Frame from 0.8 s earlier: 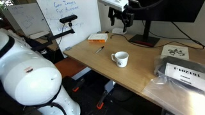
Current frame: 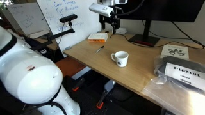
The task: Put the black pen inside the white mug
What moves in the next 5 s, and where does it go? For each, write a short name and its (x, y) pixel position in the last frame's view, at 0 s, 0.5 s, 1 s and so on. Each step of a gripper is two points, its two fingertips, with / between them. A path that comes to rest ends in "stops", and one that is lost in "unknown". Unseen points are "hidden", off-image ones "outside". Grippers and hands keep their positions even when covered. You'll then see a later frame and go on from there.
black pen with grey barrel: (100, 50) (100, 50) (100, 50) (100, 49) (102, 49) (115, 46) (122, 43) (129, 41) (131, 39) (126, 43) (125, 49)
gripper: (114, 33)/(105, 30) (101, 46)/(94, 43) (102, 48)/(95, 46) (104, 50)/(100, 49) (103, 48)/(102, 48) (117, 44)/(116, 43) (125, 39)/(124, 39) (131, 39)/(131, 38) (132, 38)/(132, 37) (126, 40)/(127, 39) (125, 47)/(126, 46)

